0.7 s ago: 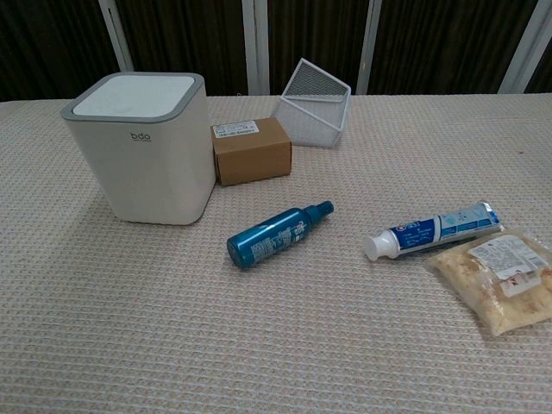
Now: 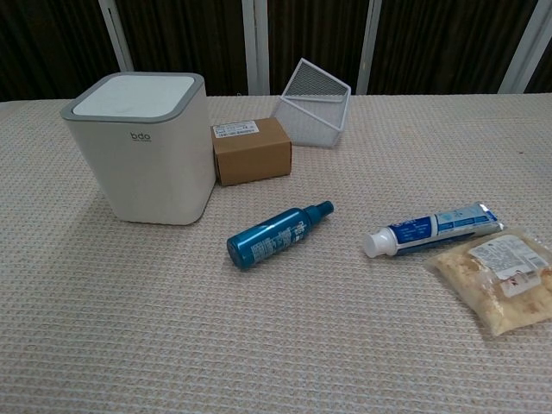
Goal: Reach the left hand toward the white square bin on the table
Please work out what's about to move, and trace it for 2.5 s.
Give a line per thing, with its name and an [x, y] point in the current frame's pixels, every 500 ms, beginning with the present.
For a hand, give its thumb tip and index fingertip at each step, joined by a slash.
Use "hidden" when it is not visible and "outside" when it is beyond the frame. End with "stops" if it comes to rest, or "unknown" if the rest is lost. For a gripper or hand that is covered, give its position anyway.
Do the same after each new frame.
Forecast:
left robot hand: outside outside outside [15, 96]/[72, 69] [81, 125]/[129, 104] [88, 127]/[133, 101]

